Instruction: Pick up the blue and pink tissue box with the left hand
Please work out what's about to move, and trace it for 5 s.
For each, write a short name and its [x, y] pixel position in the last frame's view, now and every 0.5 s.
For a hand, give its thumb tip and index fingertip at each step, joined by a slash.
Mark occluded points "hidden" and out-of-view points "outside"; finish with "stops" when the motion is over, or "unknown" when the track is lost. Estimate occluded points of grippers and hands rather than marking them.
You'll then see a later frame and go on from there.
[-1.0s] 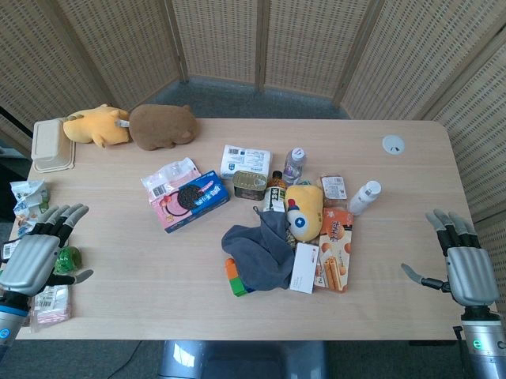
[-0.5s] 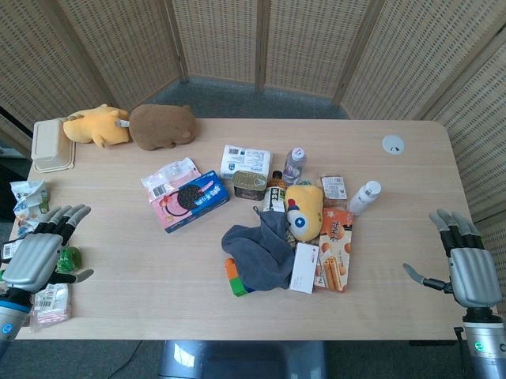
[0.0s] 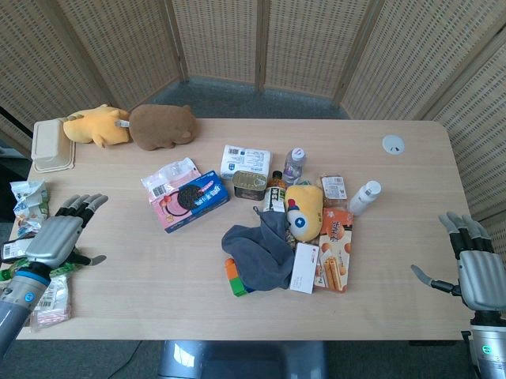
blue and pink box: [191, 201] [191, 201] [191, 201] [192, 202] [200, 206] [207, 216] [208, 216] [208, 216] [208, 216] [206, 214] [202, 202]
left robot hand: [106, 257]/[108, 197] [142, 239]/[145, 189] [188, 224]/[186, 180] [202, 217]/[197, 178] [207, 224]/[203, 183] [210, 235]/[209, 192] [204, 236]/[205, 191] [201, 238]/[203, 192] [202, 240]/[205, 194] [201, 240]/[204, 191] [196, 225]/[196, 180]
right robot hand: [411, 265]/[440, 216] [424, 267]/[455, 219] [441, 267]/[477, 220] [454, 270]/[495, 224] [455, 270]/[498, 224] [459, 272]/[503, 225] [463, 273]/[504, 227] [468, 275]/[504, 228] [473, 277]/[504, 230] stops

